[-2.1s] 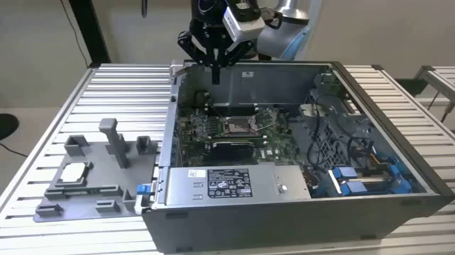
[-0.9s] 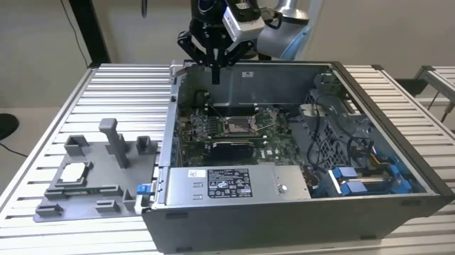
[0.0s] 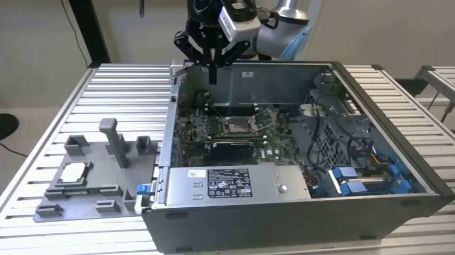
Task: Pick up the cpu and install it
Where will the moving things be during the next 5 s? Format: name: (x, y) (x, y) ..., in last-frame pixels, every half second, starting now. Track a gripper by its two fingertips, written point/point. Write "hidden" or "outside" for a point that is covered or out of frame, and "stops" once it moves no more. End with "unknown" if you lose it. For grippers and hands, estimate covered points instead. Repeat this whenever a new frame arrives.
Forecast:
gripper: (213, 81)/(213, 81) (210, 81)/(210, 81) (207, 81)/(207, 81) (201, 81)/(201, 81) (196, 81)/(196, 81) (191, 81)/(191, 81) (186, 81)/(186, 81) (179, 81)/(179, 81) (171, 81)/(171, 81) (163, 81)/(163, 81) (154, 81)/(154, 81)

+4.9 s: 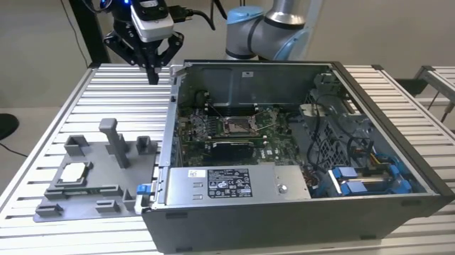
gripper: (156, 81)/(156, 81) (148, 81)/(148, 81) (140, 81)/(140, 81) (133, 81)/(133, 81) (128, 81)/(128, 81) (121, 81)/(121, 81) (114, 81)/(114, 81) (107, 82)/(107, 82) (101, 82)/(101, 82) (96, 83)/(96, 83) (92, 84)/(92, 84)

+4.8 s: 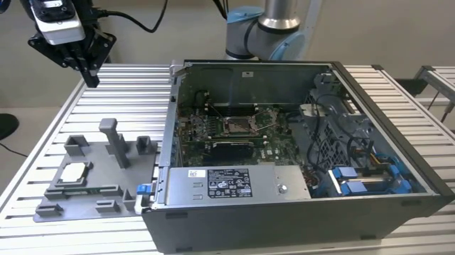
gripper: (93, 84)/(93, 84) (89, 84)/(89, 84) (85, 84)/(85, 84) (78, 85)/(78, 85) (72, 86)/(72, 86) (67, 86)/(67, 86) (62, 86)/(62, 86) (56, 87)/(56, 87) (52, 88)/(52, 88) (47, 89)/(47, 89) (42, 91)/(42, 91)

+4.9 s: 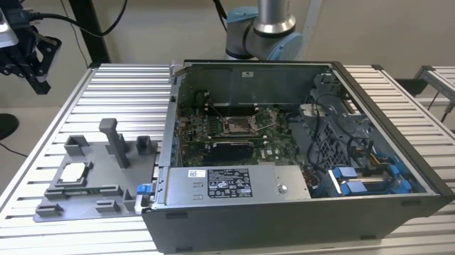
gripper: (43, 90)/(43, 90) (38, 92)/(38, 92) (37, 93)/(37, 93) (37, 94)/(37, 94) (37, 94)/(37, 94) (37, 94)/(37, 94) (59, 87)/(4, 89) (59, 87)/(4, 89) (60, 88)/(5, 90) (61, 90)/(7, 92) (62, 92)/(8, 94)

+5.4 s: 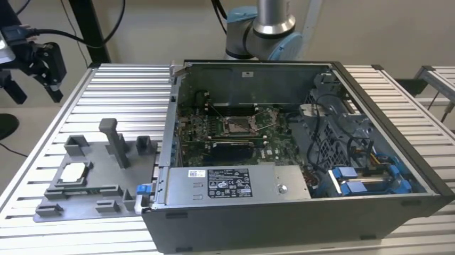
gripper: (63, 94)/(9, 96) (64, 96)/(11, 98) (65, 98)/(13, 100) (66, 100)/(14, 102) (68, 103)/(16, 105) (69, 105)/(18, 107) (70, 108)/(20, 110) (72, 110)/(21, 112) (73, 113)/(23, 115) (74, 116)/(25, 118) (75, 119)/(26, 121)

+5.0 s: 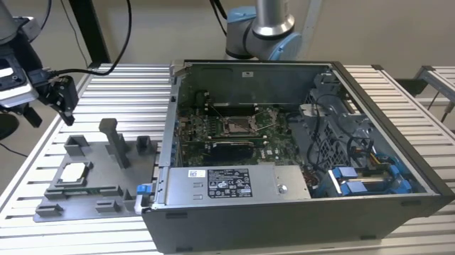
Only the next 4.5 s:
gripper: (75, 119)/(26, 121) (75, 122)/(28, 124) (76, 124)/(29, 127) (77, 127)/(30, 129) (78, 129)/(32, 131) (79, 130)/(33, 133) (79, 130)/(33, 133) (79, 131)/(33, 133) (79, 134)/(33, 136) (80, 137)/(35, 139)

